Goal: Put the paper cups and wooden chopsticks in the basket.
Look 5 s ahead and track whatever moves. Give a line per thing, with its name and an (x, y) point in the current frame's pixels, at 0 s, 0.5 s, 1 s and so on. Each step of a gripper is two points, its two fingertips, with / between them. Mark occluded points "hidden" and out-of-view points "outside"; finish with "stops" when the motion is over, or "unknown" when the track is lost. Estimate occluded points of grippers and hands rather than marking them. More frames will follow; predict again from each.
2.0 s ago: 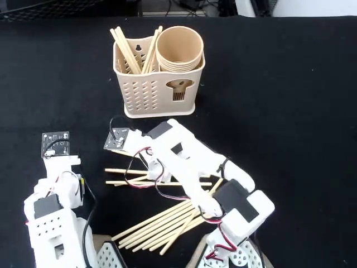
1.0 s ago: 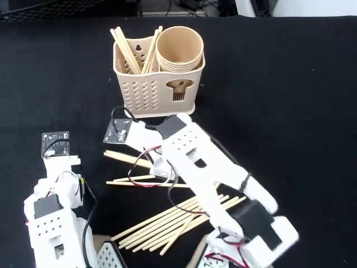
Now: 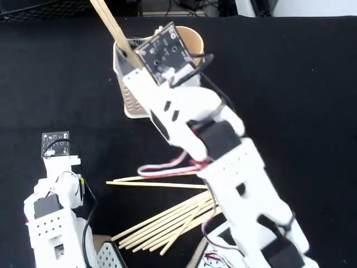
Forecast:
wooden chopstick: (125, 44) (128, 34) (131, 41) (130, 64) (129, 69) stops
wooden chopstick: (122, 45) (126, 36) (130, 43) (133, 60) (134, 64) stops
wooden chopstick: (160, 185) (160, 185) (160, 185) (160, 185) (160, 185) (160, 185) (159, 181) (160, 172) (159, 151) (144, 95) (133, 68)
wooden chopstick: (165, 175) (165, 175) (165, 175) (165, 175) (165, 175) (165, 175) (165, 174) (165, 170) (162, 153) (147, 99) (136, 70)
right gripper: (119, 49)/(129, 42) (115, 30)/(127, 25) (124, 35)/(134, 33) (135, 36)/(153, 31) (153, 115)/(166, 104) (165, 181)/(170, 164) (163, 185)/(166, 172) (163, 175)/(165, 168) (163, 157)/(166, 151) (151, 106)/(157, 99) (134, 72)/(142, 67)

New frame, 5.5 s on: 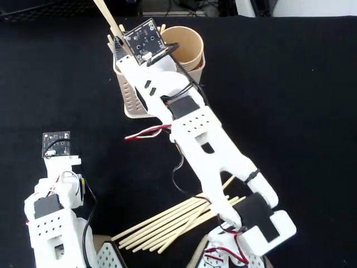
wooden chopstick: (122, 40) (129, 65) stops
wooden chopstick: (124, 41) (131, 64) stops
wooden chopstick: (161, 215) (161, 215) (161, 215) (161, 215) (160, 214) (158, 213) (158, 202) (157, 185) (157, 168) stops
wooden chopstick: (167, 218) (167, 218) (167, 218) (167, 218) (167, 217) (166, 215) (165, 205) (164, 191) (163, 176) (158, 171) (152, 169)
wooden chopstick: (169, 222) (169, 222) (169, 222) (169, 222) (168, 221) (166, 218) (165, 208) (163, 194) (162, 180) (159, 174) (157, 171)
wooden chopstick: (177, 222) (177, 222) (177, 222) (177, 222) (177, 224) (178, 228) stops
wooden chopstick: (184, 224) (184, 224) (184, 224) (184, 224) (185, 226) (187, 230) stops
wooden chopstick: (192, 224) (192, 224) (192, 224) (192, 224) (194, 225) (196, 229) stops
wooden chopstick: (198, 223) (198, 223) (198, 223) (198, 223) (200, 226) (204, 233) (205, 236) stops
wooden chopstick: (197, 214) (197, 214) (197, 214) (197, 214) (198, 218) (200, 227) (201, 231) stops
right gripper: (116, 39)/(126, 34) (133, 67)/(150, 57) (165, 136)/(176, 124) (188, 201)/(189, 187) (190, 212)/(189, 198) (188, 212)/(186, 202) (185, 205)/(184, 196) (183, 195)/(183, 184) (180, 184)/(182, 172) (172, 178)/(174, 169) (162, 174)/(164, 167)

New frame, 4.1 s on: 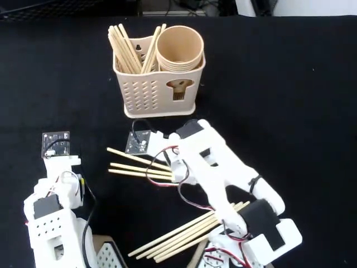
wooden chopstick: (157, 165) (156, 166) (156, 167) (158, 151) (155, 123) (163, 141) (161, 146) (158, 150) stops
wooden chopstick: (162, 173) (157, 171) (151, 168) (151, 152) (141, 124) (126, 75) (125, 57) (125, 39) (125, 32) (128, 39) (129, 59)
wooden chopstick: (161, 177) (159, 174) (157, 170) (157, 155) (149, 129) (132, 81) (129, 62) (127, 43) (126, 35) (129, 42) (131, 60)
right gripper: (180, 182)/(182, 170) (170, 177)/(172, 168) (160, 173)/(162, 167) (161, 158)/(163, 152) (158, 137)/(162, 129) (135, 89)/(141, 83) (127, 63)/(135, 58) (120, 37)/(129, 33) (118, 29)/(128, 25) (123, 43)/(133, 39) (138, 73)/(152, 65)

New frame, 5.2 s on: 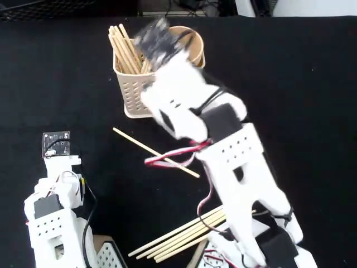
wooden chopstick: (156, 152) (156, 152) (156, 152) (166, 176) (183, 200) (186, 207) (180, 219) (178, 222) (177, 223) (175, 210) (173, 188)
wooden chopstick: (178, 230) (178, 230) (178, 230) (178, 230) (178, 230) (178, 230) (178, 230) (181, 225) (178, 224) (176, 211) (174, 189)
wooden chopstick: (188, 231) (188, 231) (188, 231) (188, 231) (188, 231) (188, 231) (188, 231) (186, 228) (183, 226) (179, 212) (174, 190)
left gripper: (69, 180)/(75, 180) (69, 180)/(75, 180) (69, 180)/(75, 180) (69, 180)/(75, 180) (69, 180)/(75, 180) (69, 180)/(75, 180) (69, 180)/(75, 180) (60, 180)/(67, 179) stops
right gripper: (145, 87)/(161, 77) (165, 166)/(173, 152) (165, 167)/(172, 155) (180, 182)/(182, 177) (202, 203)/(202, 196) (203, 209)/(201, 199) (188, 229)/(182, 215) (182, 231)/(177, 221) (180, 229)/(177, 221) (178, 215)/(176, 209) (175, 193)/(175, 187)

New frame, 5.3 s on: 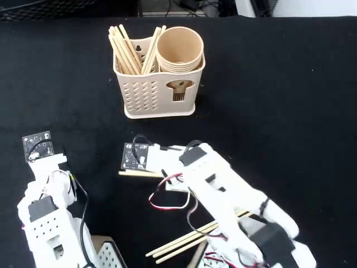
wooden chopstick: (172, 175) (178, 172) (184, 169) (186, 168) (186, 168) (186, 168) (186, 168) (186, 168) (187, 166) stops
wooden chopstick: (173, 176) (175, 179) (178, 181) stops
wooden chopstick: (172, 178) (174, 181) (176, 185) stops
wooden chopstick: (195, 232) (195, 232) (195, 232) (195, 232) (195, 232) (195, 231) (194, 230) (190, 226) (180, 211) (171, 201) (171, 203)
wooden chopstick: (201, 233) (201, 233) (201, 233) (201, 233) (201, 233) (201, 233) (199, 232) (191, 228) (179, 214) (167, 207) (165, 217)
left gripper: (59, 181)/(66, 180) (57, 181)/(64, 180) (55, 182)/(62, 180) (48, 184)/(55, 182) (44, 186)/(50, 183) stops
right gripper: (173, 180)/(174, 174) (176, 202)/(174, 193) (179, 225)/(174, 212) (181, 234)/(175, 221) (181, 239)/(175, 228) (181, 243)/(175, 233) (182, 244)/(176, 235) (180, 236)/(176, 229) (174, 218)/(172, 212) (172, 205)/(171, 197) (178, 215)/(175, 202)

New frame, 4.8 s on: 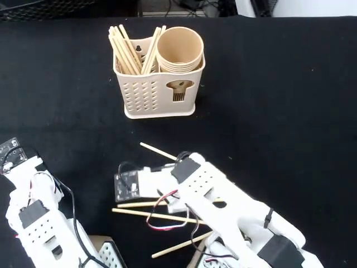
wooden chopstick: (171, 203) (171, 203) (171, 203) (171, 203) (171, 203) (171, 204) (171, 204) (171, 204) (171, 203) (171, 195) (172, 187)
wooden chopstick: (203, 236) (203, 236) (203, 236) hidden hidden (192, 208) stops
wooden chopstick: (165, 217) (165, 217) (165, 217) (165, 217) (165, 217) (166, 205) (166, 205) (166, 205) (167, 203) (168, 196) (170, 188)
right gripper: (176, 209)/(175, 197) (180, 222)/(175, 210) (182, 241)/(174, 232) (186, 252)/(179, 242) (180, 247)/(176, 242) (179, 212)/(178, 205) (180, 212)/(178, 199) (179, 209)/(177, 190) (178, 206)/(176, 191) (178, 198)/(178, 185) (179, 190)/(179, 179)

